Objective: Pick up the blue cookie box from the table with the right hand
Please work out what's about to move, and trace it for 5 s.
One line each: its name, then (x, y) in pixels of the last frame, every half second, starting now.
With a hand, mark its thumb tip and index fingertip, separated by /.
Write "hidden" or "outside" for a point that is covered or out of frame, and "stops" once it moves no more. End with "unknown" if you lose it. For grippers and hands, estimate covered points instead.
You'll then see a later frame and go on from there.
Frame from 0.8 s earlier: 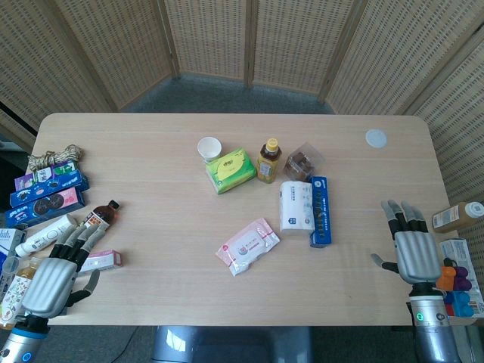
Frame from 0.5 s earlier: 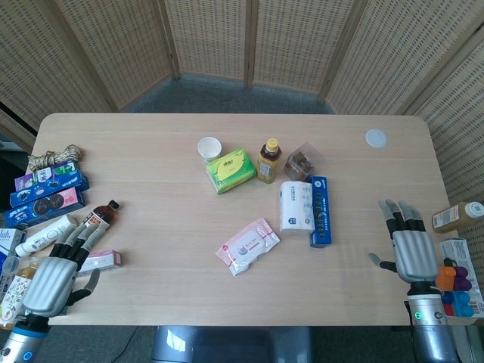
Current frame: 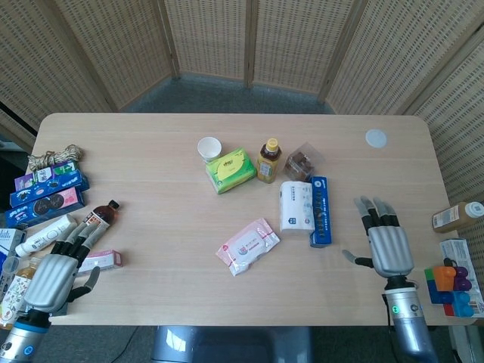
blue cookie box: (320, 211) (320, 211) (320, 211) (320, 211) (320, 211) (321, 211) (332, 206) (339, 203) (338, 203) (339, 203) (342, 203)
left robot hand: (98, 267)/(103, 226) (95, 266)/(100, 228) (92, 266)/(98, 229) (92, 265)/(98, 229) (92, 265)/(98, 228) (88, 266)/(95, 228) (86, 267)/(92, 229) (84, 269)/(90, 230) stops
right robot hand: (343, 252)/(355, 200) (308, 248)/(322, 201) (288, 243)/(304, 199) (292, 239)/(309, 196) (297, 239)/(312, 197) (306, 239)/(315, 195) (333, 233)/(341, 188) (352, 228)/(359, 182) (343, 226)/(346, 183) (347, 225)/(348, 187) (353, 224)/(354, 193)

